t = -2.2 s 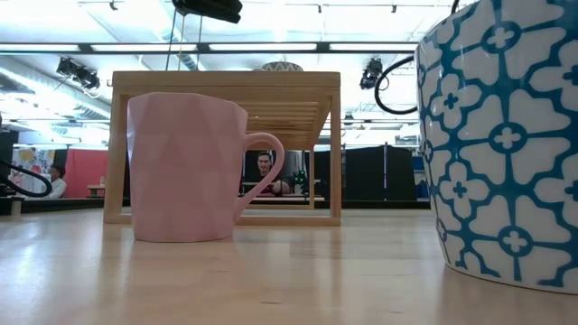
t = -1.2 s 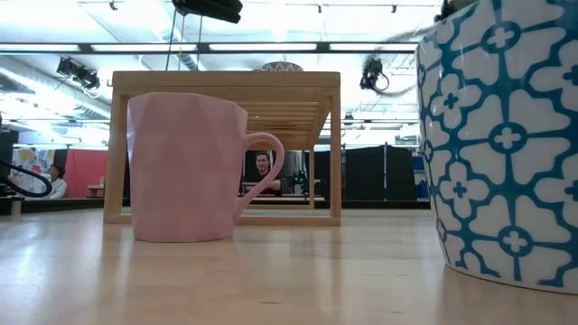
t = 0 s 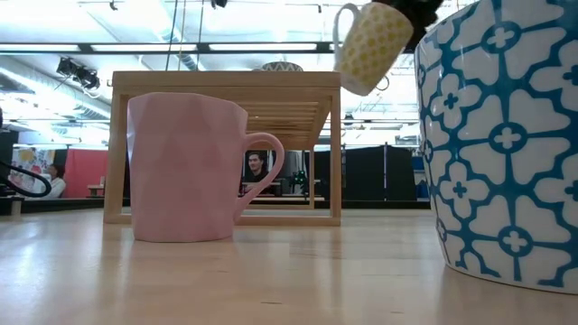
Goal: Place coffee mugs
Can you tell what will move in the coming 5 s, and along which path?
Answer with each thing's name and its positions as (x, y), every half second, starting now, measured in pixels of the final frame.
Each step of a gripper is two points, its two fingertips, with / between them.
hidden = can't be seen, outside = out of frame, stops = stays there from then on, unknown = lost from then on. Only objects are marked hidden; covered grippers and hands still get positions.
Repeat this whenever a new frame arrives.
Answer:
yellow patterned mug: (372, 48) (333, 42) (322, 44) (317, 46) (313, 42) (312, 40) (312, 40) (312, 40) (310, 42) (309, 44) (304, 49)
robot's left gripper: outside outside (293, 1)/outside (291, 7)/outside (290, 9)/(294, 1) (291, 7)/(293, 4) (291, 8)/(293, 4) (291, 8)/(293, 4) (291, 8)/(293, 4) (291, 8)/(293, 4) (286, 13)/(289, 10)
robot's right gripper: (374, 60)/(375, 61) (335, 54)/(336, 56) (327, 62)/(328, 64) (323, 59)/(324, 60) (319, 55)/(320, 57) (319, 55)/(320, 57) (318, 54)/(321, 57) (318, 50)/(321, 56) (316, 47)/(322, 58) (322, 39)/(327, 52) (350, 17)/(355, 28)

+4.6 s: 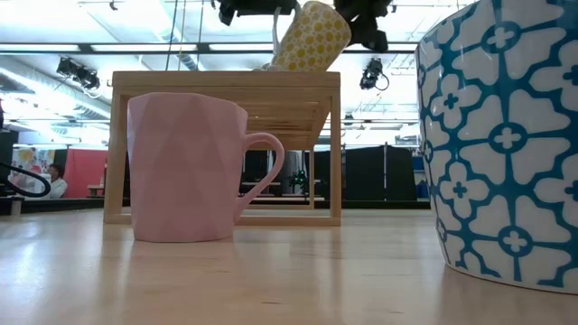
yellow patterned mug: (309, 44) (303, 50) (301, 57) (306, 64) (311, 56) (313, 53) (313, 52) (309, 53) stops
robot's left gripper: (291, 8)/(293, 4) (285, 14)/(288, 11) (287, 29)/(291, 26) (292, 33)/(296, 30) (298, 20)/(301, 16) (298, 16)/(302, 12) (298, 15)/(302, 12) (293, 22)/(297, 19) (285, 38)/(289, 36) (278, 49)/(284, 47) (273, 42)/(283, 39)
robot's right gripper: (326, 35)/(332, 47) (353, 16)/(358, 27) (347, 28)/(353, 37) (348, 29)/(353, 38) (338, 39)/(343, 49) (331, 49)/(336, 60) (327, 60)/(331, 69) (322, 60)/(322, 61) stops

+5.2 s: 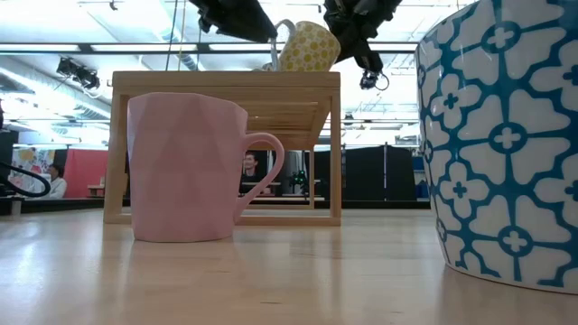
yellow patterned mug: (305, 57) (307, 60) (307, 61) (306, 62) (306, 63) (305, 64) (302, 65) (296, 66) (290, 67) stops
robot's left gripper: (267, 40)/(275, 36) (268, 32)/(276, 27) (278, 29)/(286, 21) (276, 38)/(282, 33) (277, 39)/(279, 37) (275, 43)/(278, 40) (269, 52)/(272, 50) (266, 51)/(269, 49) (255, 54)/(257, 52) stops
robot's right gripper: (321, 61)/(321, 62) (321, 64)/(322, 64) (322, 65)/(322, 66) (322, 65)/(322, 66) (322, 65)/(322, 66) (321, 64)/(322, 67) (318, 60)/(322, 66) (314, 51)/(319, 61) (311, 41)/(315, 52) (311, 41)/(315, 52) (310, 32)/(314, 44)

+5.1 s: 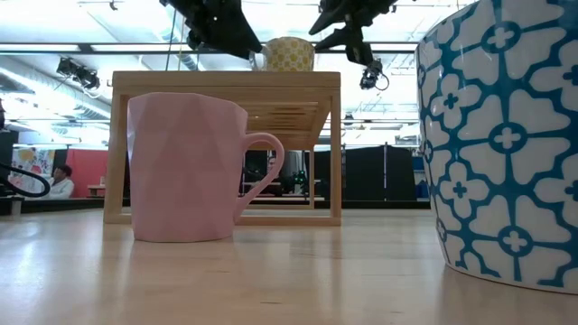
robot's left gripper: (252, 57)/(259, 50) (244, 47)/(252, 38) (212, 36)/(214, 26) (205, 19)/(204, 6) (205, 19)/(205, 4) (205, 19)/(205, 4) (205, 19)/(205, 4) (205, 19)/(205, 4) (205, 19)/(205, 4) (205, 19)/(205, 4) outside
robot's right gripper: (310, 32)/(314, 44) (343, 9)/(346, 22) outside/(405, 2) (483, 1)/(466, 23) outside/(572, 74) outside outside outside outside (515, 83)/(514, 84) (406, 23)/(406, 24)

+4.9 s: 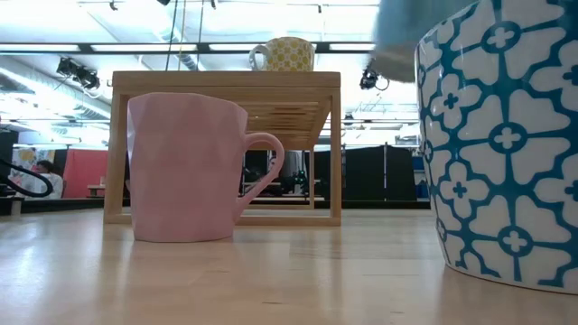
light blue faceted mug: (412, 29) (376, 23) (352, 13) (347, 15) (340, 12) (340, 12) (340, 12) (340, 12) (340, 12) (331, 11) (311, 6)
robot's right gripper: (418, 27)/(418, 28) (390, 32)/(391, 33) (370, 21)/(371, 23) (368, 25)/(369, 26) (361, 20)/(362, 21) (361, 19)/(362, 21) (363, 17)/(364, 19) (363, 15)/(366, 19) (362, 12)/(367, 20) (362, 3)/(371, 19) (363, 2)/(370, 18)

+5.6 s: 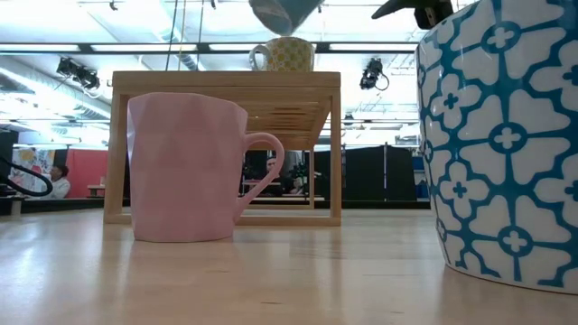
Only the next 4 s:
light blue faceted mug: (287, 0) (237, 0) (202, 3) (206, 22) (209, 41) (211, 56) (211, 70) (211, 77) (213, 82)
robot's left gripper: outside outside outside outside (184, 6)/(185, 3) (190, 28)/(190, 26) (183, 49)/(183, 47) (182, 57)/(182, 55) (187, 68)/(187, 65)

